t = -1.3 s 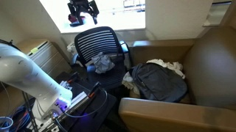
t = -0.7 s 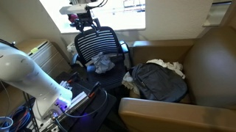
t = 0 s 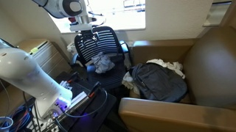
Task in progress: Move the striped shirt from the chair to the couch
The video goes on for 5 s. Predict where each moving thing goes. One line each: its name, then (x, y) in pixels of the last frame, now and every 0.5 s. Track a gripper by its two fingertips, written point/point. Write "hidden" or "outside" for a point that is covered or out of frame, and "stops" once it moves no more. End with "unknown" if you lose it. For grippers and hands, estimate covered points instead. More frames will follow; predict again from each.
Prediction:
gripper: (97, 47)/(86, 48) (94, 57)/(85, 59) (95, 57)/(86, 59) (97, 60)/(89, 62) (97, 65)/(89, 67) (98, 62)/(90, 64) (96, 64)/(89, 66) (100, 61)/(93, 63) (106, 60)/(99, 61) (108, 62)/(101, 63) (107, 64)/(102, 65)

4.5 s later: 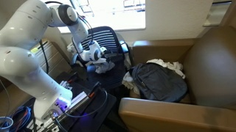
blue striped shirt: (103, 63) (103, 64) (104, 64) (103, 64) (103, 61) (108, 54) (112, 44) (117, 33) (137, 28) (164, 26) (169, 37)
gripper: (108, 63)/(101, 64) (107, 64)/(102, 65) (106, 66)/(104, 66) (104, 62)/(103, 62) (100, 52)/(100, 52) (101, 37)/(101, 37) (98, 27)/(98, 26) (109, 8)/(109, 8) outside outside outside

